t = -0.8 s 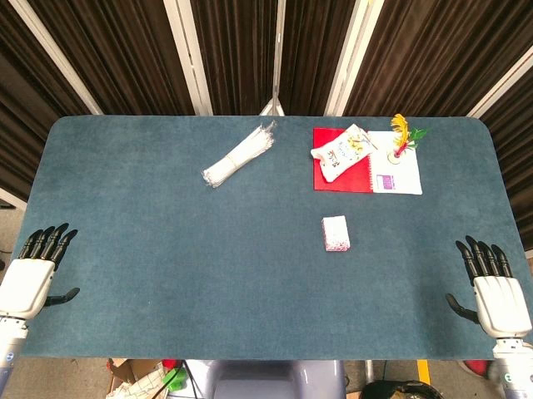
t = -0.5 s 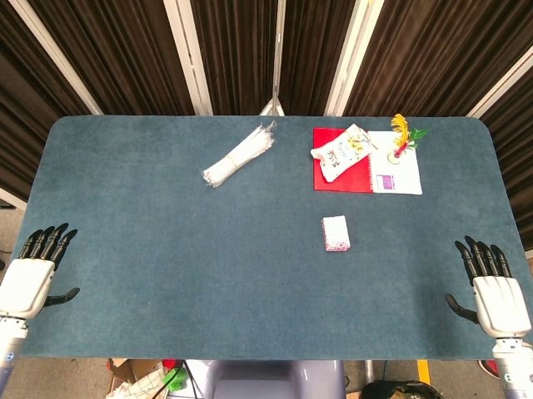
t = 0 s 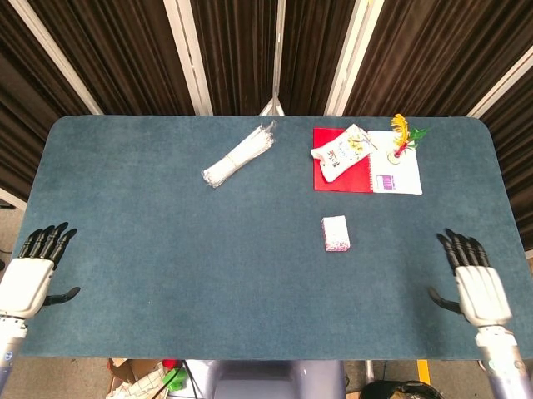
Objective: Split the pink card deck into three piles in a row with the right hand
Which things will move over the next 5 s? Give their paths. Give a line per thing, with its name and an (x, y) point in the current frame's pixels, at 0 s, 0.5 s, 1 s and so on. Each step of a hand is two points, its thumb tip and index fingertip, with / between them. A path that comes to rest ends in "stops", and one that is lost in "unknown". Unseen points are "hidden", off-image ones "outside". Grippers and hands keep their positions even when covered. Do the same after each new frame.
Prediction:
pink patterned card pile: (336, 233) (336, 233) (336, 233) (336, 233) (339, 234) (347, 235) (359, 239) (361, 242) (361, 242) (361, 242) (364, 240)
pink patterned card pile: (335, 234) (335, 234) (335, 234) (335, 235) (337, 235) (346, 236) (358, 240) stops
right robot hand: (430, 288)/(437, 234) (369, 264)/(363, 214) (350, 258)/(343, 209) (336, 254)/(327, 208) (336, 254)/(330, 217) (344, 254)/(340, 217) (356, 257)/(354, 216) (358, 261)/(356, 213) (360, 262)/(356, 216) (360, 261)/(356, 216) (361, 259)/(356, 221)

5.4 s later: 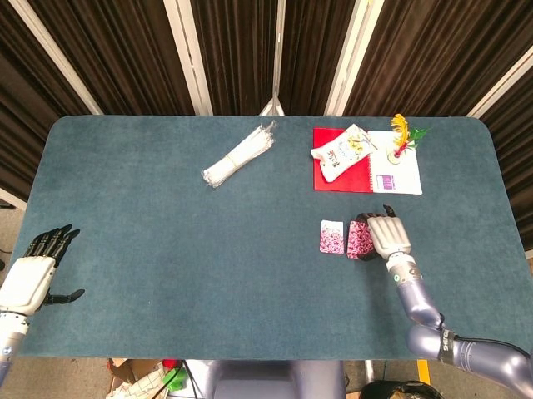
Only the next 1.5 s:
pink patterned card pile: (363, 238) (384, 238) (390, 245) (389, 244)
right robot hand: (359, 256)/(358, 219) (383, 256)/(384, 219) (392, 265)/(393, 224) (396, 267)/(395, 218)

